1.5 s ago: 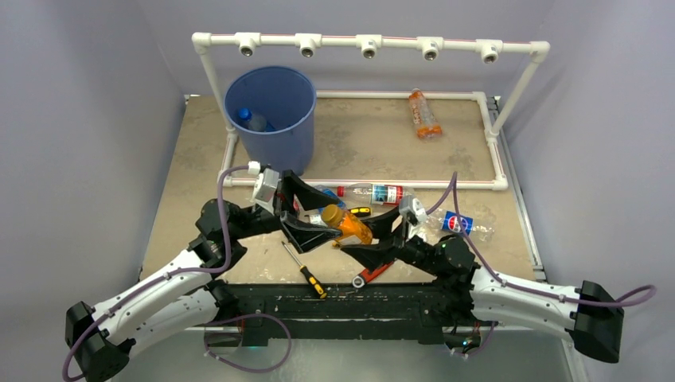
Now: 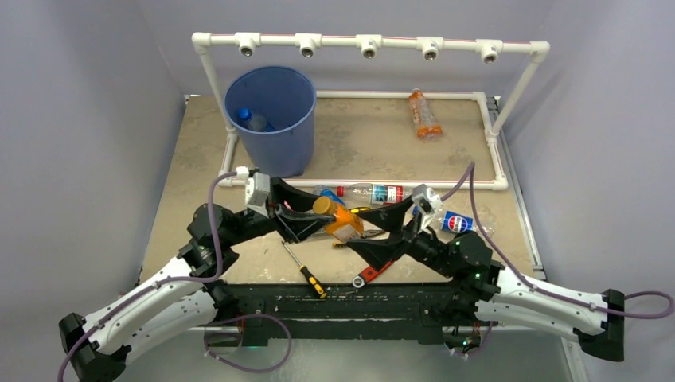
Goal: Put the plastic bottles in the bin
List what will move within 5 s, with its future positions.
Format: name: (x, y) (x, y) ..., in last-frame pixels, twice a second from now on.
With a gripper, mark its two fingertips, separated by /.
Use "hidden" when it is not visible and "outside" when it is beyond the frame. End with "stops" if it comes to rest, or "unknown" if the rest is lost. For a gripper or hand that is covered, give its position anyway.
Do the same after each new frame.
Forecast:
small orange juice bottle: (340, 221) hidden hidden hidden (261, 111) (278, 105) hidden (312, 119) stops
blue bin: (272, 119) (272, 119) (272, 119) (272, 119) (272, 119) (272, 119) (275, 120) (284, 120) (290, 120) stops
blue-capped water bottle: (256, 121) (256, 121) (256, 121) hidden hidden (256, 121) hidden hidden (278, 120) stops
robot's left gripper: (331, 199)/(334, 214) (260, 101)/(277, 104) (233, 75)/(249, 72) (236, 88)/(250, 85) (244, 86)/(258, 83) (257, 80)/(271, 78) (298, 107)/(310, 108) (291, 107)/(314, 109) (276, 78)/(304, 79) (224, 123)/(254, 121) (224, 167)/(251, 164)
robot's right gripper: (348, 240)/(358, 213) (379, 231)/(390, 211) (381, 229)/(392, 212) (380, 231)/(391, 214) (380, 231)/(390, 215) (376, 232)/(388, 216) (376, 232)/(388, 217) (375, 233)/(387, 218) (372, 232)/(386, 217) (378, 195)/(406, 195) (398, 164)/(427, 173)

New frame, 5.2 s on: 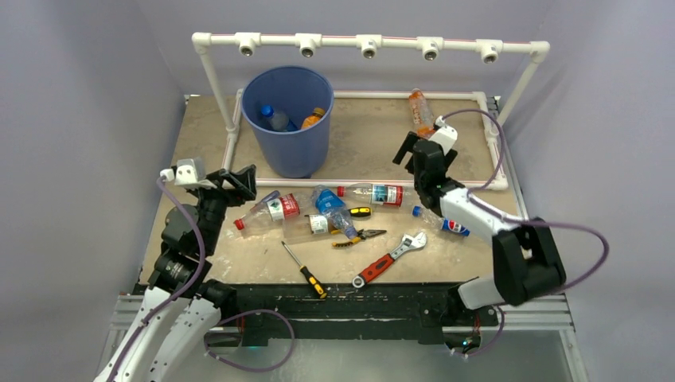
crushed orange-label bottle: (424, 115) (424, 115) (423, 115) (423, 115) (420, 115) (416, 117) (404, 127) (393, 137) (388, 164) (379, 199) (375, 206)
robot's left gripper: (226, 167)/(253, 165) (225, 169)/(252, 167) (230, 169)/(257, 168) (234, 170)/(260, 169) (237, 170)/(262, 170) (238, 170)/(264, 170) (239, 170)/(264, 170) (238, 170)/(263, 170) (255, 164)/(280, 169) (321, 164)/(328, 185) (344, 152)/(350, 176)
robot's right gripper: (403, 149)/(430, 160) (415, 137)/(439, 148) (416, 120)/(440, 131) (422, 118)/(443, 131) (414, 121)/(435, 133) (416, 126)/(429, 133) (420, 131)/(426, 134) (398, 145)/(404, 148) (394, 188)/(400, 186) (390, 225)/(392, 219) (386, 229)/(388, 221)

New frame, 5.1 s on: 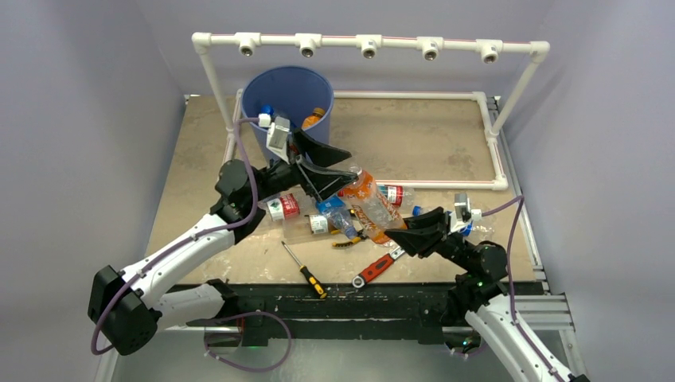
crushed orange-label bottle: (373, 207) (371, 205) (370, 203) (358, 191) (327, 149) (300, 100) (306, 96) (311, 101) (303, 106) (297, 110) hidden
robot's left gripper: (351, 153)/(357, 174) (362, 165)/(365, 173) (357, 164)/(360, 173) (337, 151)/(343, 159) (295, 116)/(305, 122) (273, 69)/(287, 71) (275, 57)/(288, 59) (308, 78)/(319, 81) (301, 81)/(312, 84) (261, 69)/(274, 70) (241, 79)/(252, 77)
robot's right gripper: (386, 229)/(388, 221) (386, 230)/(388, 223) (384, 237)/(390, 213) (384, 231)/(391, 205) (396, 223)/(405, 200) (396, 218)/(410, 203) (398, 222)/(414, 209) stops

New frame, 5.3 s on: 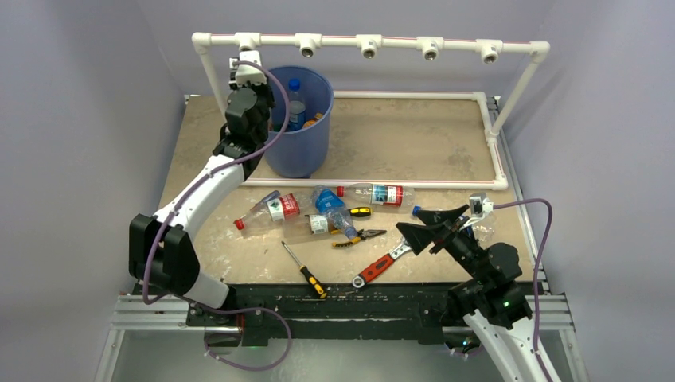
crushed orange-label bottle: hidden (285, 112) (290, 113) (297, 109) (303, 107) (308, 116) hidden hidden hidden hidden hidden
blue-capped water bottle: (295, 107) (295, 106) hidden hidden (287, 118) hidden hidden (283, 110) stops
robot's left gripper: (252, 79)/(263, 78) (266, 78)/(277, 78) (278, 89)/(288, 89) (282, 83)/(292, 83) (292, 83)/(301, 84) (302, 102)/(311, 104) (283, 86)/(316, 91) (252, 104)/(287, 111) (278, 177)/(305, 189) (271, 175)/(299, 187) (268, 176)/(297, 186)
robot's right gripper: (398, 222)/(415, 211) (398, 222)/(415, 211) (398, 222)/(415, 211) (398, 222)/(415, 211) (397, 222)/(414, 211) (397, 222)/(414, 211) (397, 221)/(414, 211) (393, 220)/(410, 212) (377, 221)/(396, 220) (344, 237)/(364, 231) (341, 230)/(361, 226)

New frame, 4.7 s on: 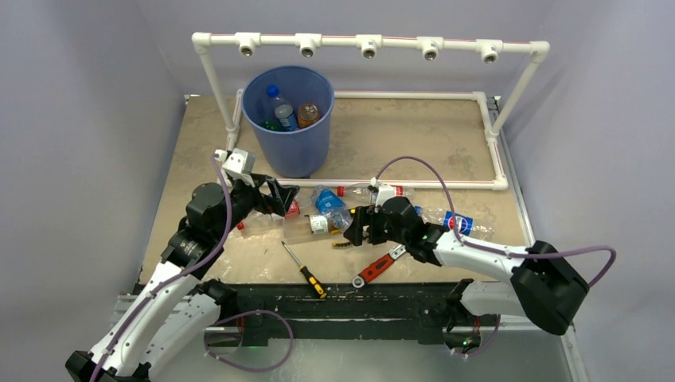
capless blue-label bottle: (334, 211) (333, 208) (335, 199) (335, 200) (338, 196) (339, 192) (339, 191) (342, 189) (357, 202) (377, 219) (379, 221)
robot's left gripper: (268, 175)/(297, 186) (267, 176)/(296, 185) (265, 174)/(295, 181) (297, 157)/(315, 181) (306, 156)/(321, 199) (333, 170)/(333, 208) (341, 179)/(337, 201) (345, 183)/(344, 190) (346, 179)/(350, 188) (387, 216)/(387, 225) (391, 214)/(391, 222)
robot's right gripper: (344, 233)/(366, 229) (343, 228)/(353, 226) (355, 217)/(363, 213) (361, 228)/(366, 221) (365, 223)/(372, 219) (363, 213)/(371, 208) (363, 215)/(370, 210) (360, 221)/(378, 205) (410, 228)/(419, 197) (401, 231)/(409, 196) (391, 217)/(391, 214)

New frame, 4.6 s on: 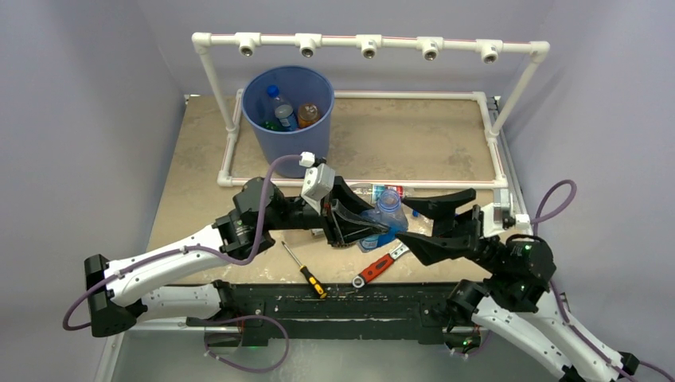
capless blue-label bottle: (382, 221) (378, 221) (374, 221) (368, 224) (339, 163) (304, 104) hidden hidden (308, 119) (301, 119) (298, 119)
robot's left gripper: (389, 218)/(389, 227) (390, 205)/(390, 228) (362, 173)/(374, 212) (384, 185)/(391, 204) (374, 161)/(382, 173) (295, 53)/(311, 57) (310, 60)/(323, 66) (324, 83)/(335, 89) (304, 87)/(334, 97) (291, 75)/(322, 82) (292, 91)/(314, 94)
robot's right gripper: (396, 229)/(402, 198) (389, 215)/(389, 214) (382, 219)/(382, 218) (378, 219)/(378, 219) (376, 236)/(388, 204) (388, 231)/(402, 203) (393, 234)/(407, 206) (391, 233)/(405, 206) stops

